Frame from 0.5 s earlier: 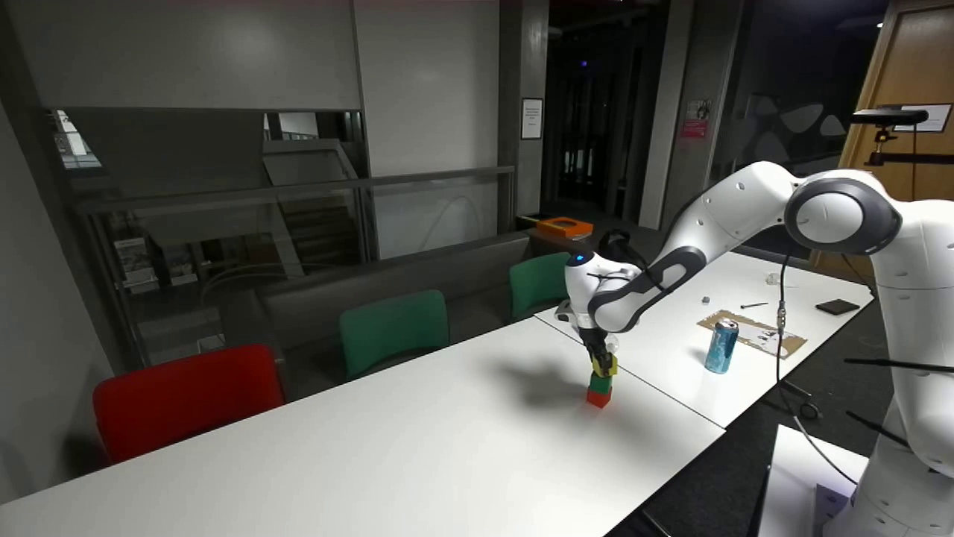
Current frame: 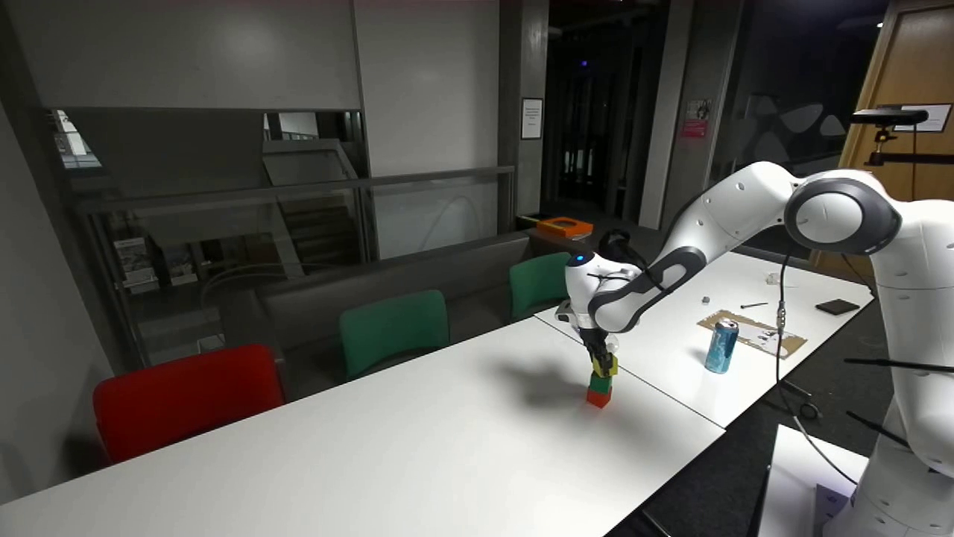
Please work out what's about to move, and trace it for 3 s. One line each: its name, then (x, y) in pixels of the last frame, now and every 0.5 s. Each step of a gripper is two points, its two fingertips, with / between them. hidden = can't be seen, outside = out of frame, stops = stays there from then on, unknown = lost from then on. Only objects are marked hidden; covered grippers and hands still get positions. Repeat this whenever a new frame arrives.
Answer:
gripper: (596, 362)/(605, 375) (594, 360)/(606, 375) (592, 357)/(607, 377) (598, 340)/(612, 361) (623, 310)/(630, 334) (656, 301)/(659, 325) (656, 288)/(657, 305)

